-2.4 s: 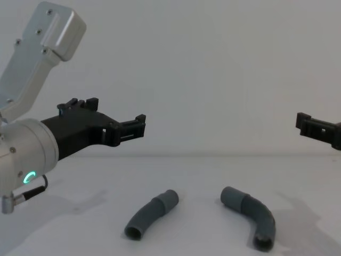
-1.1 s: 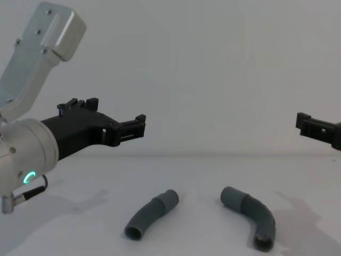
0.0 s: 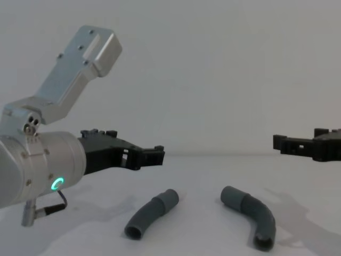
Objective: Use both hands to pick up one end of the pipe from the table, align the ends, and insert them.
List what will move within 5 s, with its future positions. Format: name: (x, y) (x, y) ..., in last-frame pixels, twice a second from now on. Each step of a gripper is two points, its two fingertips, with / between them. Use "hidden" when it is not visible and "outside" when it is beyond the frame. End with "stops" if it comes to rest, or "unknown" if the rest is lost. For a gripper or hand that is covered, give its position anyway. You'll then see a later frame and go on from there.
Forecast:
left gripper: (161, 155)/(112, 138) (172, 165)/(123, 151) (180, 187)/(131, 172) (175, 207)/(128, 190) (170, 209)/(122, 191) (171, 210)/(123, 192) (176, 212)/(128, 195) (175, 218)/(128, 202) (174, 223)/(127, 206) (173, 224)/(128, 208) (171, 225)/(129, 210)
right gripper: (277, 143)/(318, 135) (268, 156)/(307, 149) (256, 172)/(294, 165) (246, 190)/(285, 181) (241, 201)/(279, 190) (237, 210)/(276, 198) (238, 214)/(277, 203) (238, 215)/(277, 205) (238, 215)/(277, 205) (246, 215)/(271, 206) (255, 214)/(265, 207)

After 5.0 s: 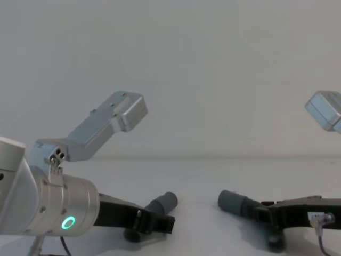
gray hose with white connector: (152, 214) (152, 214) (152, 214) (152, 214) (152, 214) (151, 214) (150, 214) (145, 203) (145, 172) (149, 144) (151, 137)
gray hose with wide socket: (259, 214) (261, 214) (262, 214) (262, 214) (262, 214) (262, 214) (262, 214) (265, 201) (277, 173) (298, 150) (315, 149)
left gripper: (171, 225)/(129, 210) (169, 224)/(131, 211) (167, 224)/(133, 212) (165, 223)/(136, 213) (162, 223)/(139, 213) (159, 222)/(142, 214) (158, 221)/(143, 213) (152, 212)/(138, 201) (151, 181)/(138, 168) (155, 153)/(144, 137) (156, 147)/(150, 127)
right gripper: (255, 214)/(265, 207) (258, 214)/(265, 207) (258, 214)/(265, 207) (258, 214)/(265, 207) (258, 214)/(265, 207) (258, 214)/(265, 207) (259, 213)/(266, 207) (260, 200)/(267, 193) (270, 174)/(278, 165) (291, 153)/(297, 141) (308, 153)/(313, 139)

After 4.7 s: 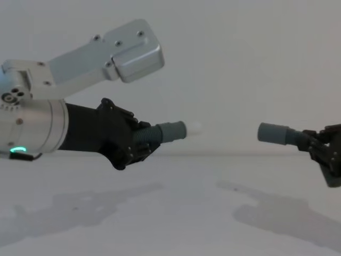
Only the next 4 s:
gray hose with white connector: (151, 136) (151, 138) (150, 141) (149, 143) stops
gray hose with wide socket: (307, 143) (321, 152) (311, 159) (293, 157) (275, 157) (262, 158) (258, 157) (254, 158) (253, 158)
left gripper: (156, 145)/(147, 127) (156, 148)/(152, 126) (154, 153)/(152, 130) (153, 155)/(152, 131) stops
right gripper: (300, 147)/(306, 134) (313, 156)/(318, 142) (307, 165)/(311, 148) (290, 164)/(294, 146) (271, 164)/(275, 146) (257, 165)/(261, 148) (252, 164)/(256, 147) (249, 166)/(252, 148) (247, 166)/(250, 149)

